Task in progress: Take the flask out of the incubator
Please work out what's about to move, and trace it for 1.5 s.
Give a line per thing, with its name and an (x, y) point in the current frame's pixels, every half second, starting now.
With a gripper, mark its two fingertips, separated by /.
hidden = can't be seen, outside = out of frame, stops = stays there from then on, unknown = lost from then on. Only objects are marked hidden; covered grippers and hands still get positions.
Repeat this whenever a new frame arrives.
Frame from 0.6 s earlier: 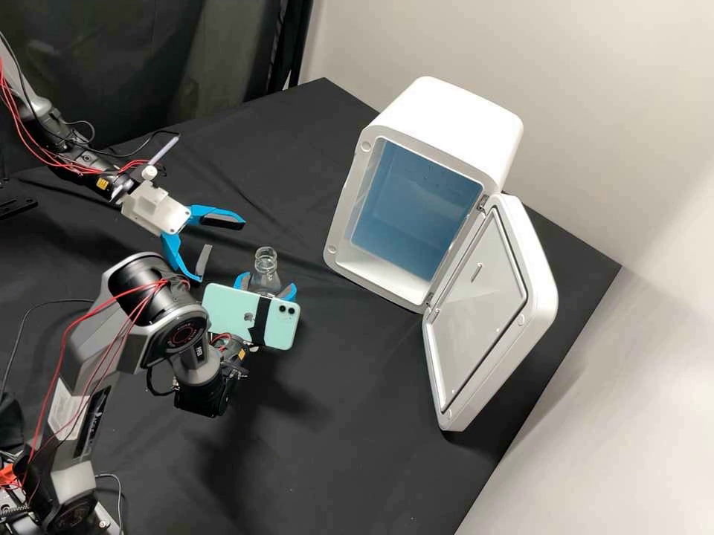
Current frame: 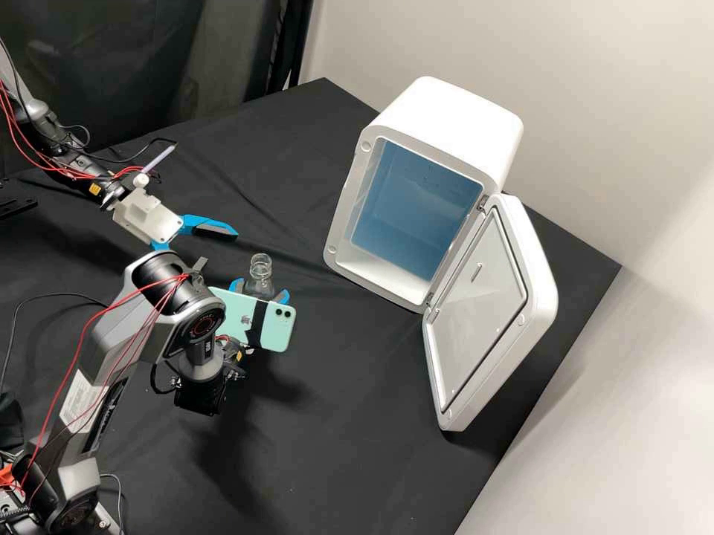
robot's left gripper: (183, 285)/(231, 232) (149, 313)/(209, 263) (163, 308)/(216, 258) (165, 308)/(216, 257)

